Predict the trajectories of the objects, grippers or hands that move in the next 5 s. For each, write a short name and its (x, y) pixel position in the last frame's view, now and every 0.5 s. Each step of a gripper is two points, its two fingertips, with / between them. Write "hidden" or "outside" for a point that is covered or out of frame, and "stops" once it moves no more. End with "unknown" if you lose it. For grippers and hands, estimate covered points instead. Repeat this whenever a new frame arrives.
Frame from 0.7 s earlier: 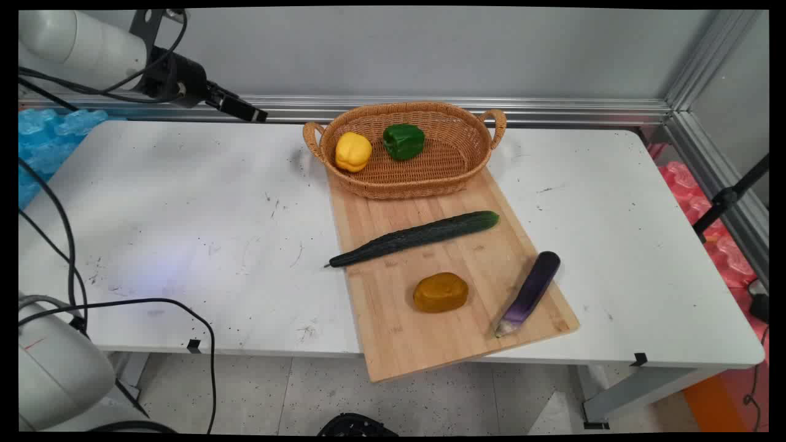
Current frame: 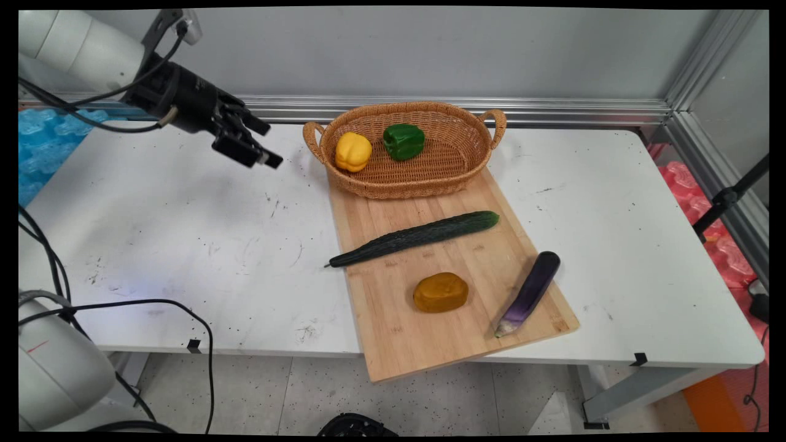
brown potato: (440, 292) (440, 292) (440, 292) (440, 292) (440, 292) (440, 292) (440, 290) (437, 275) (418, 225) (398, 154) (401, 119)
robot gripper: (279, 163)/(268, 129) (308, 200)/(304, 160) (338, 237)/(340, 192) (370, 260)/(371, 214) (403, 283)/(401, 236) (434, 305)/(431, 258) (443, 304)/(439, 269) (441, 288)/(435, 254) (424, 238)/(416, 204) (407, 166)/(397, 136) (411, 129)/(401, 105)

